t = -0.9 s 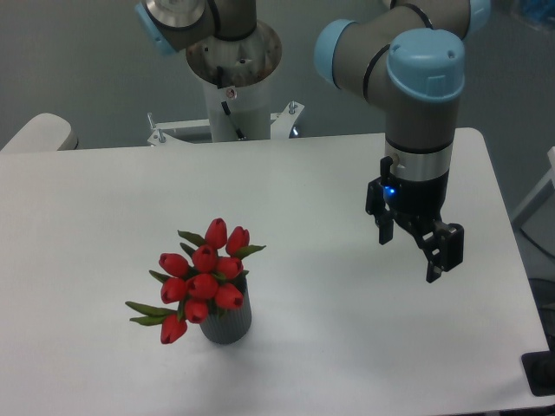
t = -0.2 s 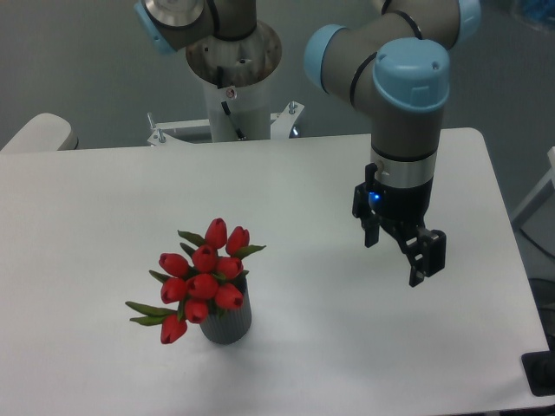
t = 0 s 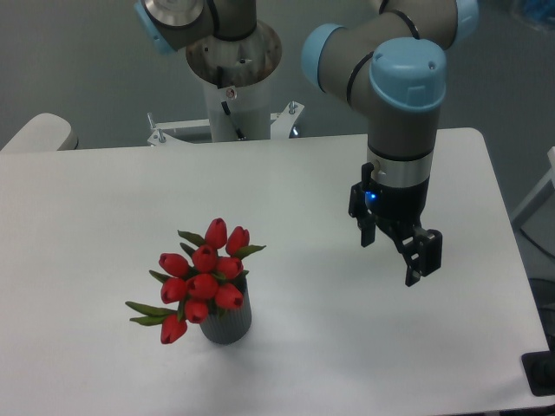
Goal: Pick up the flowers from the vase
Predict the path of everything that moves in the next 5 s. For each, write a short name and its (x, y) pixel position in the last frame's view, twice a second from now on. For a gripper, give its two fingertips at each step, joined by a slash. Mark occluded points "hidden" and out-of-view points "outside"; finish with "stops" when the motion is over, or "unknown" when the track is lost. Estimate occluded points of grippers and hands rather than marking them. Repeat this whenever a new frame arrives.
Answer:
gripper: (409, 281)/(368, 245) (389, 280)/(341, 249) (348, 277)/(298, 245) (313, 278)/(267, 243) (279, 282)/(237, 244) (259, 287)/(220, 249) (248, 296)/(211, 257) (243, 301)/(206, 261) (235, 305)/(199, 264) (229, 306)/(193, 264) (221, 303)/(196, 274)

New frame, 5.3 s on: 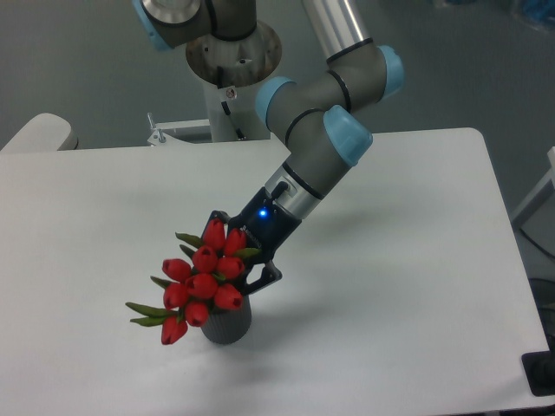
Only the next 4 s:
red tulip bouquet: (202, 282) (205, 276) (210, 268) (215, 258) (221, 249) (240, 230) (301, 226) (388, 237) (421, 259)
gripper: (217, 301)/(198, 279) (218, 297)/(202, 280) (221, 286)/(203, 268) (224, 280)/(205, 262) (223, 272)/(201, 253) (236, 262)/(211, 242) (278, 242)/(250, 223) (374, 265)/(345, 249) (420, 287)/(391, 272)

